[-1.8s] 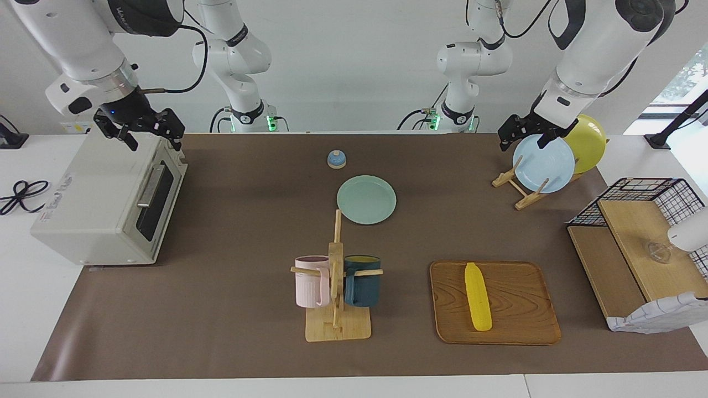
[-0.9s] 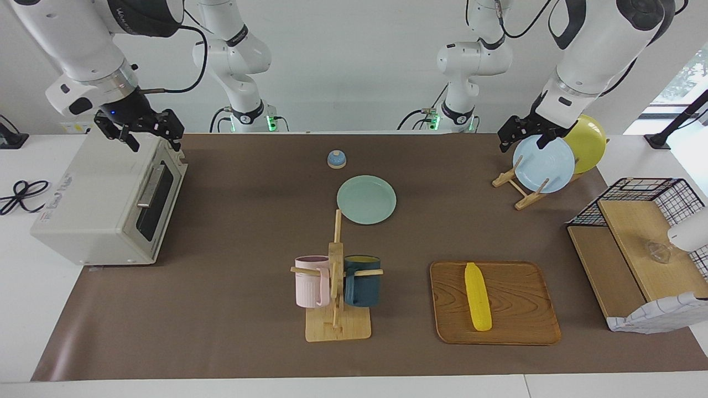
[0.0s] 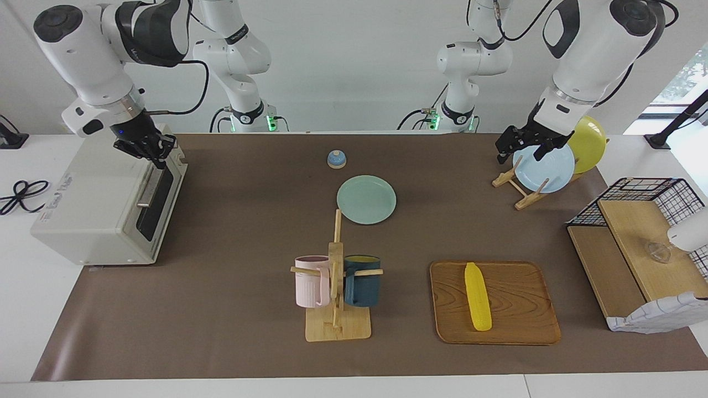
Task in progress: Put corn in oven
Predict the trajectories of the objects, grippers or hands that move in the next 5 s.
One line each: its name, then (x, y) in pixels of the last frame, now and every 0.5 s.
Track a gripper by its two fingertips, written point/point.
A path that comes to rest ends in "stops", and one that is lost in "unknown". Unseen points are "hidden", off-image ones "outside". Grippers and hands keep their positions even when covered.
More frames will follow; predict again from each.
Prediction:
yellow corn cob: (478, 296) (478, 296) (478, 296) (478, 296) (478, 296) (479, 296) (480, 297) (454, 268) (416, 224) (376, 186) (371, 188)
oven door with glass window: (156, 201) (156, 201) (156, 201) (156, 201) (156, 201) (156, 201) (156, 201) (163, 204) (172, 208) (181, 211) (184, 213)
robot's left gripper: (503, 162)/(537, 158) (486, 218)/(517, 215) (465, 280)/(496, 277) (467, 294)/(498, 290) (468, 299)/(499, 295) (473, 303)/(494, 300) (476, 304)/(493, 302) (475, 294)/(492, 292) (442, 231)/(459, 227) (371, 192)/(387, 189) (362, 193)/(377, 191)
robot's right gripper: (159, 167)/(159, 167) (150, 176)/(151, 176) (155, 182)/(155, 182) (155, 184)/(155, 184) (151, 184)/(151, 184) (151, 184)/(151, 184) (151, 184)/(152, 184) (168, 188)/(169, 188) (196, 200)/(197, 200) (209, 207)/(209, 207) (216, 213)/(216, 213)

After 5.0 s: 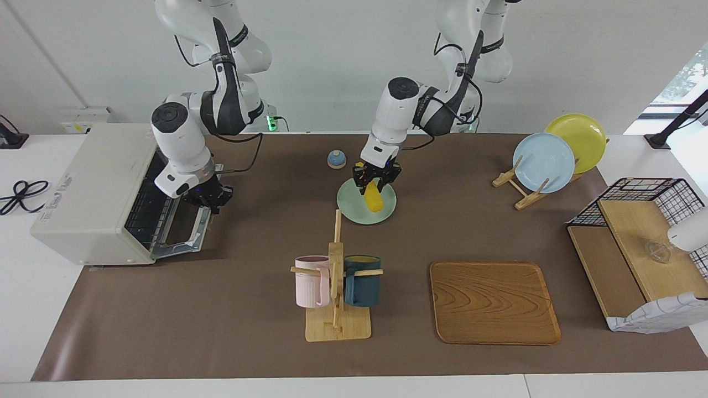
robot's left gripper: (362, 193)/(377, 191) (360, 191)/(374, 190) (358, 192)/(379, 190) (368, 195)/(394, 190) (432, 188)/(462, 182) (470, 155)/(502, 151) (484, 140)/(517, 136) (489, 149)/(522, 144) stops
robot's right gripper: (216, 213)/(216, 213) (217, 214)/(217, 214) (219, 215)/(219, 215) (221, 217)/(221, 217) (224, 222)/(225, 222) (232, 222)/(232, 222) (267, 214)/(269, 214) (297, 204)/(313, 203) (364, 199)/(390, 199) (391, 203)/(416, 201) (387, 200)/(406, 197)

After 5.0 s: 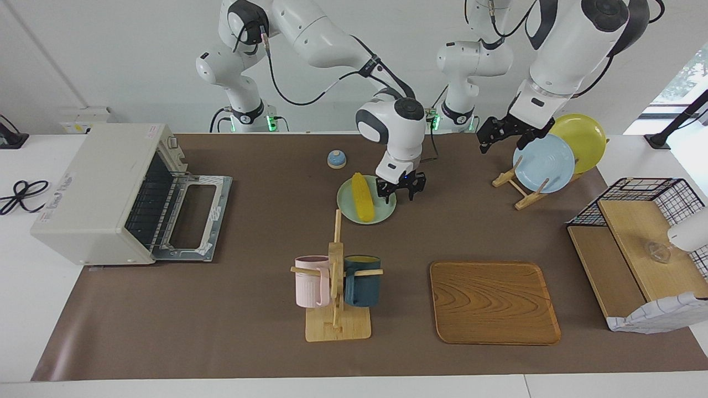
yellow corn cob: (362, 196) (362, 195) (359, 194) (313, 197) (241, 193) (187, 199) (165, 203) (155, 204) stops
pale green plate: (366, 199) (364, 198) (359, 197) (320, 200) (246, 195) (192, 198) (171, 201) (159, 204) stops
robot's right gripper: (388, 199)/(406, 196) (382, 196)/(395, 195) (385, 195)/(386, 195) (352, 200)/(353, 200) (278, 195)/(279, 195) (222, 198)/(223, 199) (196, 201)/(197, 201) (185, 205)/(186, 205) (185, 203)/(190, 203) (181, 199)/(191, 199) (202, 206)/(205, 206)

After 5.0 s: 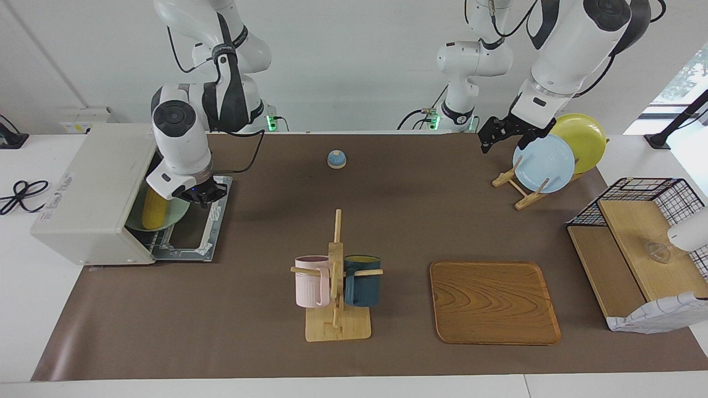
yellow corn cob: (156, 202) (156, 202) (156, 202) (156, 202) (156, 202) (156, 202) (151, 201) (140, 199) hidden hidden hidden
pale green plate: (158, 203) (158, 203) (158, 203) (158, 203) (158, 203) (158, 203) (154, 202) (142, 200) hidden hidden hidden
oven door with glass window: (193, 218) (193, 218) (193, 218) (193, 218) (193, 218) (193, 218) (190, 215) (174, 207) (158, 202) stops
robot's right gripper: (205, 207)/(207, 207) (231, 222)/(231, 222) (232, 224)/(233, 224) (231, 223)/(231, 223) (228, 222)/(228, 222) (225, 220)/(225, 220) (221, 215)/(222, 215) (192, 194)/(192, 194) (156, 184)/(156, 184) (153, 175)/(153, 175) (154, 149)/(160, 149)

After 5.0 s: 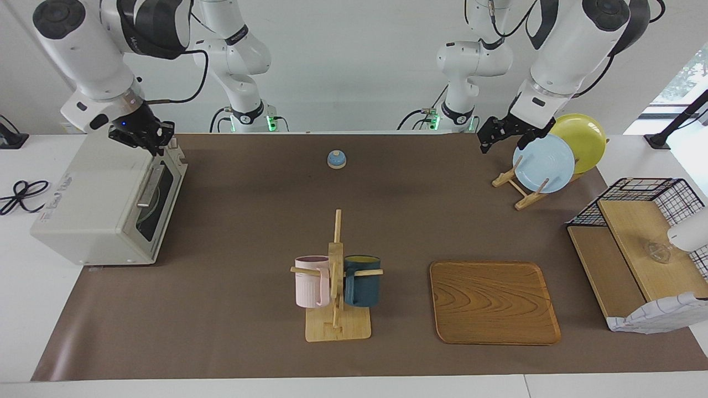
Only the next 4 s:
robot's right gripper: (153, 148)/(160, 147) (138, 146)/(176, 143) (145, 144)/(185, 141) (143, 142)/(184, 140) (144, 140)/(185, 139) (142, 141)/(183, 140) (141, 142)/(182, 140) (136, 139)/(177, 138) (132, 138)/(173, 138)

